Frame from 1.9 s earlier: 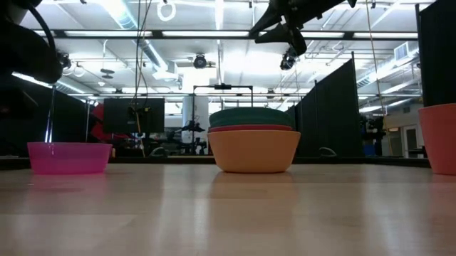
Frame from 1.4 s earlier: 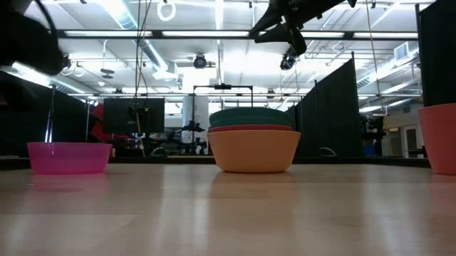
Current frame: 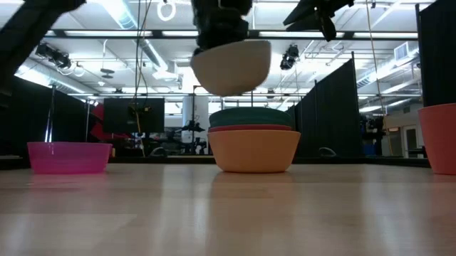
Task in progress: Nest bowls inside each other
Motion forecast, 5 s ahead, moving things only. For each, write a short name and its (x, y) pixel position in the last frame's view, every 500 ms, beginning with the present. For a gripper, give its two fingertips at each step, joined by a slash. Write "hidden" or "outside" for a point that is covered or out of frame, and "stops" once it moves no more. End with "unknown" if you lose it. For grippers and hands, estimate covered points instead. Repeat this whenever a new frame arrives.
beige bowl: (232, 68) (242, 76) (245, 81) (247, 86) (250, 90) (253, 86) (249, 94) (248, 103) (251, 107) (251, 110) (243, 112)
orange bowl: (254, 151) (254, 151) (254, 151) (254, 151) (254, 151) (254, 151) (254, 151) (254, 151) (254, 151) (252, 151) (244, 151)
red bowl: (251, 145) (251, 145) (251, 145) (251, 145) (251, 145) (251, 145) (251, 145) (251, 145) (251, 145) (249, 145) (241, 145)
dark green bowl: (251, 130) (251, 130) (251, 132) (251, 134) (251, 135) (251, 135) (251, 135) (251, 135) (251, 135) (249, 135) (241, 135)
robot's left gripper: (220, 79)/(220, 79) (230, 89)/(230, 89) (230, 96)/(230, 96) (233, 98)/(233, 98) (236, 99)/(236, 99) (235, 98)/(235, 98) (225, 110)/(225, 110) (226, 120)/(226, 120) (227, 127)/(227, 127) (229, 129)/(230, 128) (221, 123)/(228, 119)

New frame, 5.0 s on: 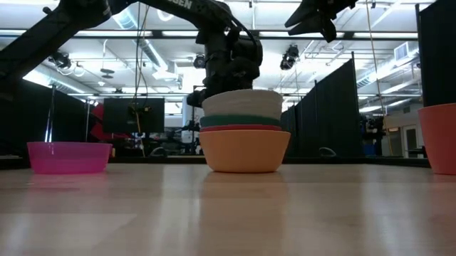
beige bowl: (243, 112) (247, 129) stops
translucent pink bowl: (70, 158) (70, 158) (70, 158) (70, 158) (70, 158) (70, 158) (70, 158) (70, 158) (89, 152) (157, 84) (225, 50)
robot's left gripper: (221, 123)/(228, 119) (228, 104)/(236, 98) (225, 101)/(232, 96) (206, 74)/(211, 69) (145, 83)/(149, 78) (82, 120)/(85, 116) (59, 135)/(64, 135) (52, 149)/(57, 151) (67, 155)/(69, 155) (156, 82)/(156, 82) (215, 58)/(215, 58)

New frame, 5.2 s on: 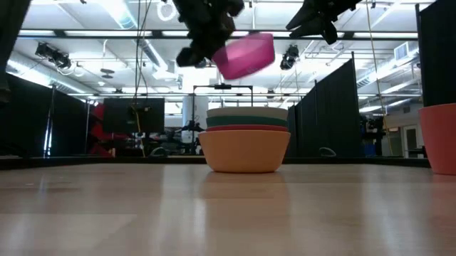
translucent pink bowl: (244, 56) (240, 85) (237, 114) hidden hidden hidden hidden hidden hidden hidden hidden
red cup: (449, 139) (449, 139) (449, 139) (449, 139) (449, 139) (449, 139) (449, 139) (449, 139) (447, 138) (445, 136) (424, 132)
robot's left gripper: (227, 70)/(227, 70) (222, 106)/(222, 106) (218, 118)/(218, 118) (221, 118)/(223, 117) (223, 119)/(231, 114) (241, 86)/(250, 79) (246, 73)/(253, 66) stops
robot's right gripper: (287, 30)/(290, 36) (287, 30)/(290, 36) (287, 30)/(290, 36) (287, 30)/(290, 36) (287, 30)/(290, 36) (317, 33)/(320, 39) (378, 52)/(379, 59) (417, 79)/(417, 86) (434, 107)/(435, 113) (435, 112)/(435, 114) (422, 116)/(422, 116)

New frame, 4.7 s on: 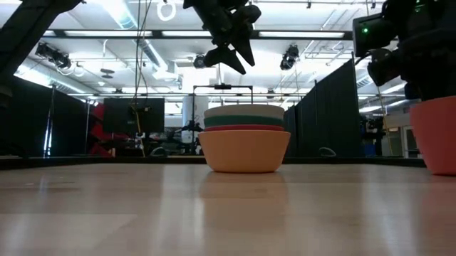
red cup: (444, 135) (404, 125) (338, 96) (294, 80) (256, 84) (245, 75) (245, 76) (245, 76) (246, 78) (246, 82) (248, 91)
robot's left gripper: (246, 73)/(253, 65) (247, 71)/(254, 63) (257, 57)/(262, 48) (248, 41)/(251, 31) (240, 44)/(247, 34) (231, 51)/(240, 43) (232, 55)/(241, 48) (233, 61)/(241, 55) (237, 58)/(238, 57) stops
robot's right gripper: (435, 115)/(435, 116) (392, 106)/(392, 106) (343, 85)/(343, 85) (304, 68)/(304, 68) (274, 73)/(274, 73) (261, 67)/(261, 67) (259, 66)/(259, 66) (260, 66)/(260, 66) (260, 66)/(260, 66) (259, 65)/(259, 65) (254, 61)/(258, 67)

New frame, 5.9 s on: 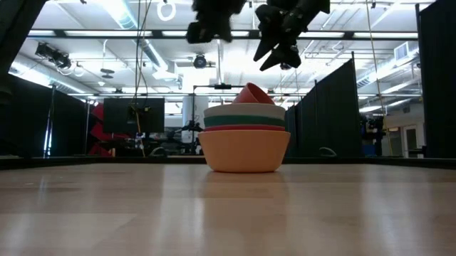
beige bowl: (244, 126) (244, 126) (244, 126) (242, 125) (242, 125) (242, 125) (245, 125) (250, 125) (261, 124) stops
red cup: (251, 107) (251, 107) (250, 107) (250, 108) (249, 107) (249, 107) (249, 106) (249, 105) (261, 89) (234, 50) (220, 52)
orange bowl: (244, 151) (244, 151) (244, 151) (244, 151) (244, 151) (244, 151) (245, 151) (247, 151) (258, 151) stops
red bowl: (244, 145) (244, 145) (244, 145) (242, 145) (242, 145) (242, 145) (245, 145) (250, 145) (261, 144) stops
dark green bowl: (244, 135) (244, 135) (244, 135) (242, 135) (242, 135) (242, 135) (245, 135) (250, 135) (261, 135) stops
robot's left gripper: (242, 49)/(242, 49) (250, 67)/(256, 58) (246, 85)/(253, 79) (247, 88)/(247, 88) (247, 85)/(249, 83) (243, 86)/(251, 79) (235, 91)/(243, 87) (233, 115)/(240, 113) (242, 93)/(243, 92) (219, 55)/(219, 55) (214, 52)/(214, 52)
robot's right gripper: (255, 60)/(260, 69) (262, 66)/(267, 74) stops

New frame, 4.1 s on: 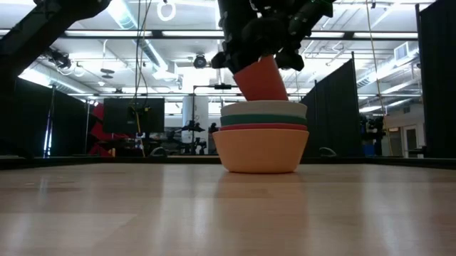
red cup: (263, 86) (227, 41) (221, 49) (202, 46) (169, 65) (173, 98) (179, 122) (182, 133) (186, 138) (190, 140) (190, 140)
robot's left gripper: (242, 86)/(242, 86) (217, 51)/(217, 51) (214, 51)/(214, 51) (199, 50)/(199, 50) (166, 74)/(166, 74) (163, 105)/(163, 105) (167, 123)/(167, 123) (171, 134)/(171, 134) (170, 136)/(175, 135) (188, 112)/(196, 108) (216, 70)/(221, 65)
robot's right gripper: (261, 64)/(266, 72) (261, 64)/(266, 72) (264, 65)/(268, 73) (262, 64)/(268, 73) (262, 65)/(267, 72) (262, 63)/(267, 72) (262, 64)/(267, 72) (262, 64)/(267, 72) (262, 64)/(267, 72) (262, 64)/(267, 73) (268, 15)/(269, 24)

